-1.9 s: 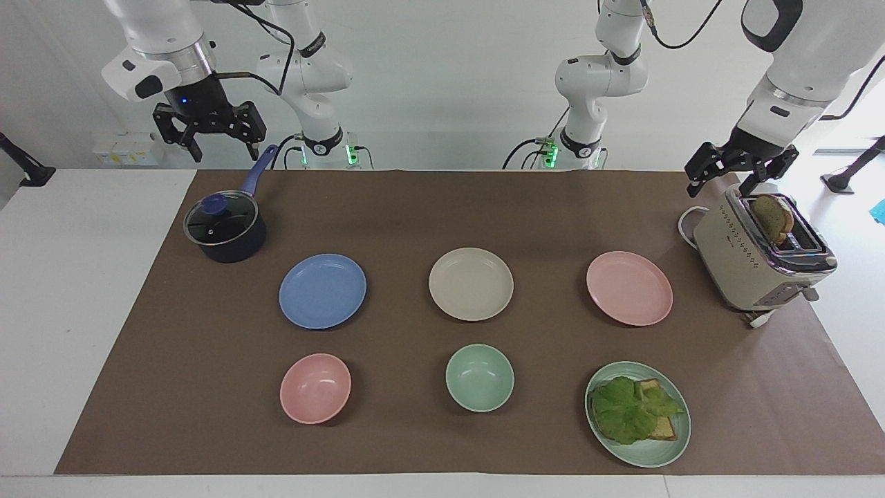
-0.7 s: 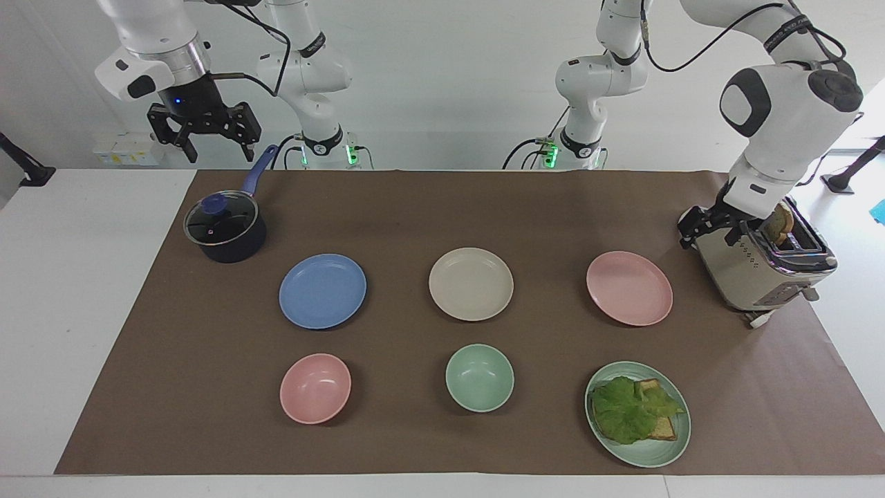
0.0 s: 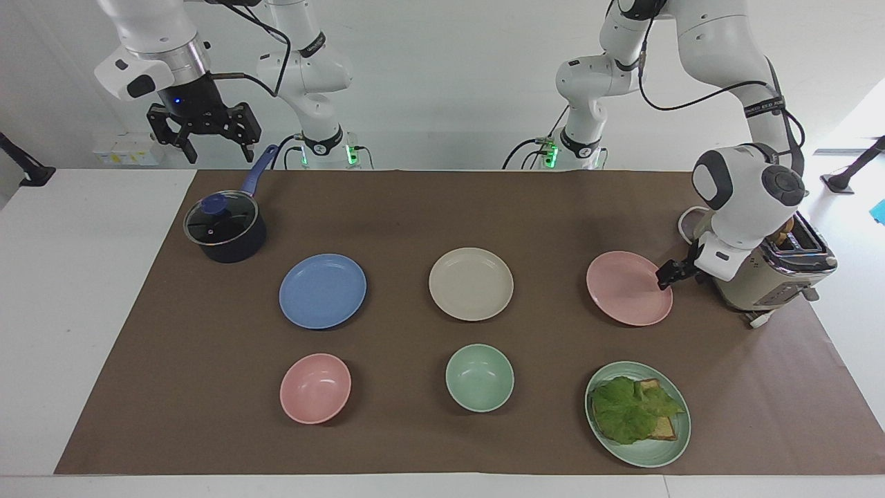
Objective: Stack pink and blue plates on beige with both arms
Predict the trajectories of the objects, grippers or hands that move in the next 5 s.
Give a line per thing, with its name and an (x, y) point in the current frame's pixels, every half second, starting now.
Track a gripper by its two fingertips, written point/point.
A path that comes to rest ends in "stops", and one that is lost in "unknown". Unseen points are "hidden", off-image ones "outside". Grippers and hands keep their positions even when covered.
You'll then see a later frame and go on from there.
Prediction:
pink plate: (629, 288) (629, 288) (629, 288) (628, 284) (596, 276) (558, 271) (512, 277) (486, 280) (478, 279) stops
left gripper: (194, 163)/(252, 162) (194, 163)/(252, 162) (194, 163)/(252, 162) (194, 165)/(252, 162) (194, 165)/(252, 163) (194, 165)/(252, 163) (195, 166)/(252, 163) (195, 166)/(252, 163) (194, 166)/(252, 164) (194, 167)/(252, 166) (210, 191)/(264, 189)
right gripper: (660, 288)/(696, 284) (646, 282)/(679, 277) (655, 280)/(662, 282) (661, 270)/(666, 275) (632, 261)/(637, 265) (595, 256)/(600, 260) (546, 261)/(551, 265) (518, 264)/(524, 268) (510, 264)/(516, 268) (505, 267)/(521, 266) (519, 275)/(552, 269)

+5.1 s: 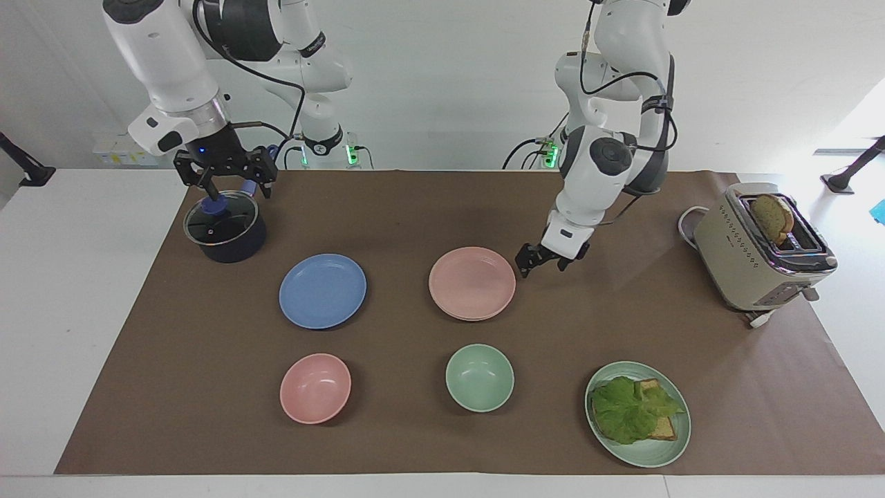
blue plate: (322, 290) (322, 290) (322, 290) (322, 290) (322, 290) (323, 288) (324, 272) (346, 251) (403, 248) (450, 257) (471, 271)
left gripper: (216, 199)/(268, 196) (239, 245)/(287, 240) (251, 270)/(295, 267) (261, 283)/(300, 280) (279, 287)/(300, 282) (289, 285)/(294, 280) (282, 269)/(288, 265) (301, 249)/(306, 244) (358, 244)/(364, 239) (407, 251)/(413, 246) (430, 262)/(436, 257)
right gripper: (524, 277)/(561, 270) (618, 258)/(663, 254) (675, 222)/(725, 221) (688, 203)/(739, 203) stops

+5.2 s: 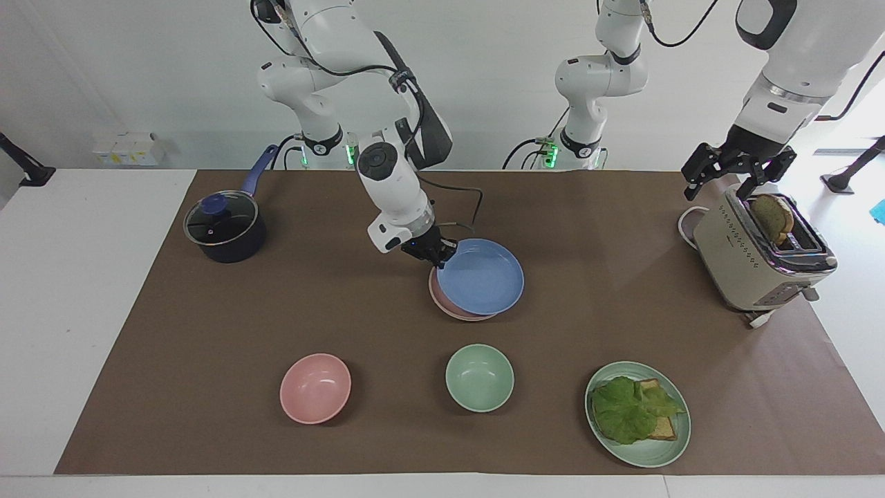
left gripper: (440, 267)/(445, 261) (437, 272)/(443, 266) (420, 277)/(444, 276) (367, 279)/(409, 281) (325, 256)/(372, 258) (279, 229)/(328, 229) (240, 218)/(289, 216) (222, 208)/(273, 206) (211, 186)/(265, 184) (200, 168)/(257, 166) (195, 170)/(253, 168)

